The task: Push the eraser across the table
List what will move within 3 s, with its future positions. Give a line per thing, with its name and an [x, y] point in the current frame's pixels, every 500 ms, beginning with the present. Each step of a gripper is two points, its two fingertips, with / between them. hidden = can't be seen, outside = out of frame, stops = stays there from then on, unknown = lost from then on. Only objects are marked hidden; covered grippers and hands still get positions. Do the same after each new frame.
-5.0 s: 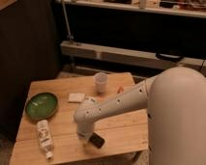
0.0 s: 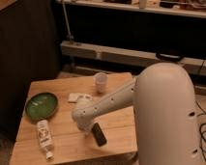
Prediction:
black rectangular eraser: [99, 135] [99, 135] [99, 135] [100, 134] [104, 135] [107, 136] [108, 136]
robot gripper: [86, 135]/[89, 134] [86, 134]/[89, 133] [86, 133]/[89, 132] [89, 134]/[91, 133] [95, 135]/[98, 134] [99, 134]/[101, 134] [99, 132]/[102, 132]

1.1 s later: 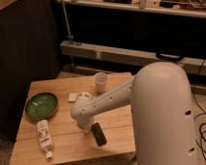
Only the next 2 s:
black rectangular eraser: [99, 135] [100, 134] [106, 136] [107, 136] [108, 136]
robot gripper: [86, 133]/[89, 132] [89, 134]/[92, 133] [97, 135]/[99, 135] [99, 134]/[102, 133] [99, 132]/[102, 132]

